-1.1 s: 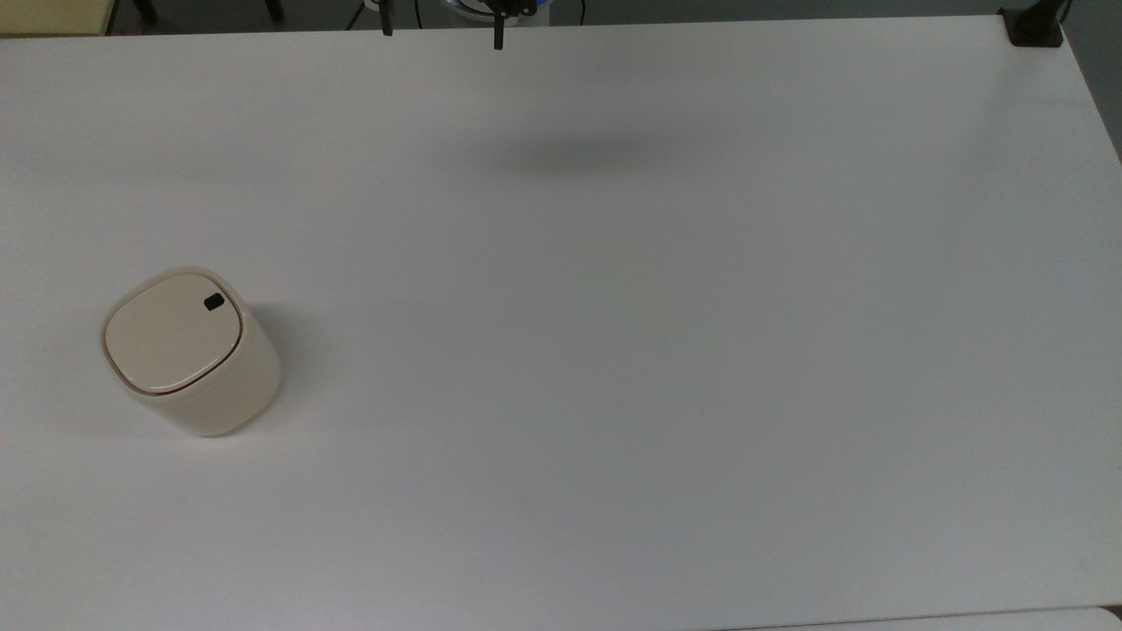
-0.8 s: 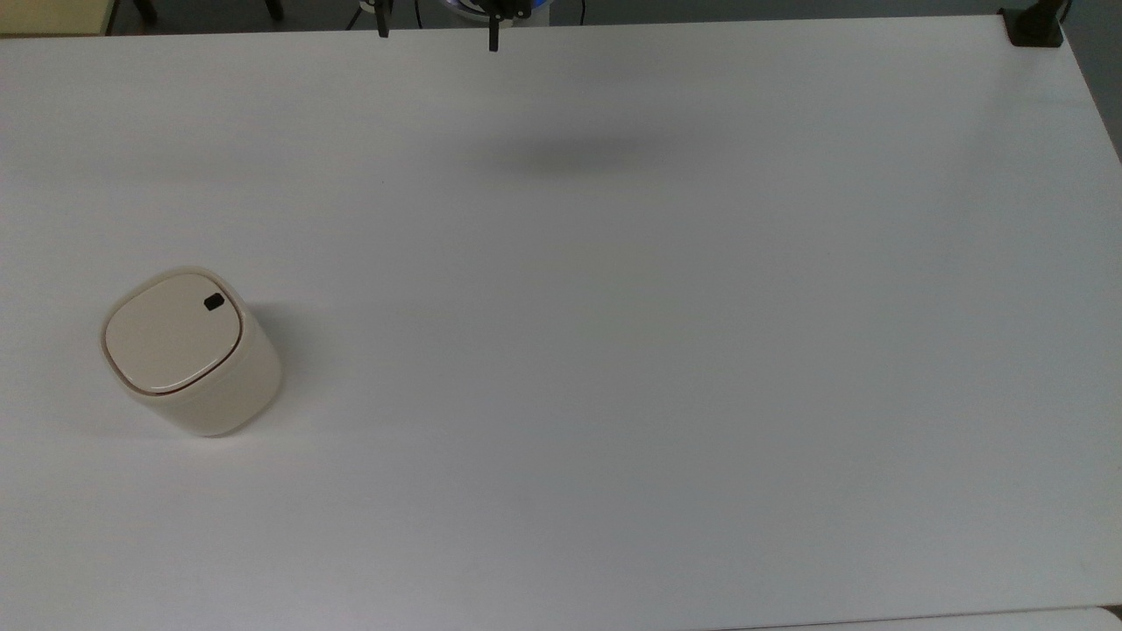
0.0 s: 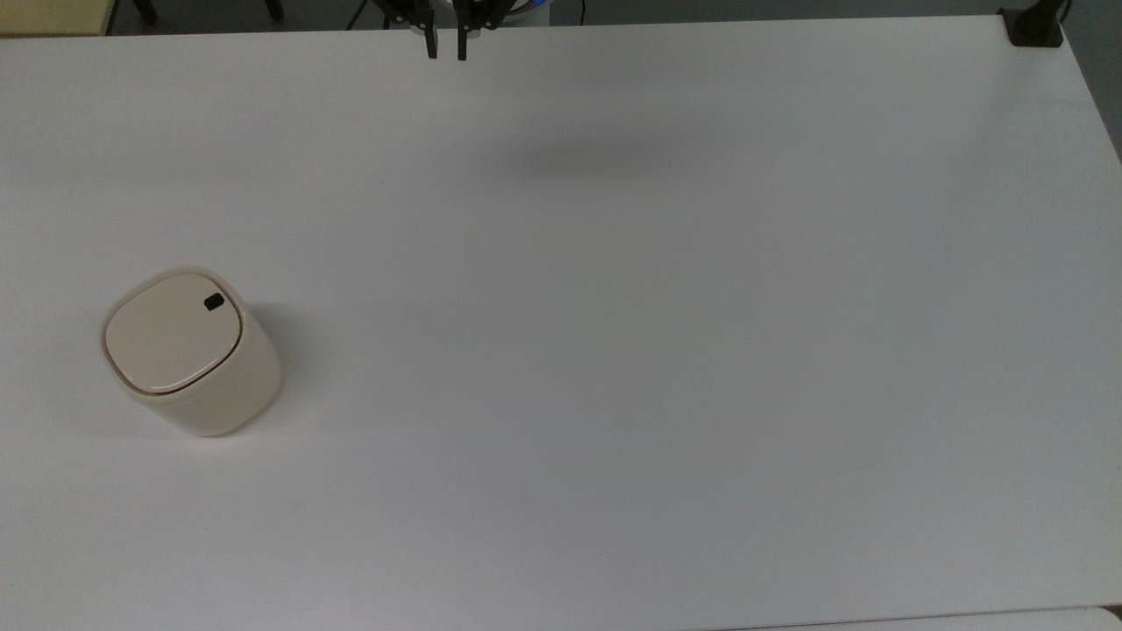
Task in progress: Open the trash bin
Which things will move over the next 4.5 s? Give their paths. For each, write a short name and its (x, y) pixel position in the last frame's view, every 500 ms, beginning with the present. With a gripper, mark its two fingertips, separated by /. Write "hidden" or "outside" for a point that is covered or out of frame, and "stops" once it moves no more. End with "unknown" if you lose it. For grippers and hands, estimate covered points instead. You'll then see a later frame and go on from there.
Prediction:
cream trash bin lid: (172, 333) (172, 333) (172, 333) (172, 333) (172, 333) (172, 333) (166, 330) (145, 330) (113, 340) (112, 340)
gripper: (433, 58)/(463, 60) (419, 72)/(420, 72) (273, 164)/(274, 165) (191, 256)/(192, 256) (192, 302)/(193, 302) (199, 311)/(200, 311) (200, 311)/(201, 311) (266, 226)/(267, 227) (407, 118)/(408, 118) (412, 86)/(468, 90)

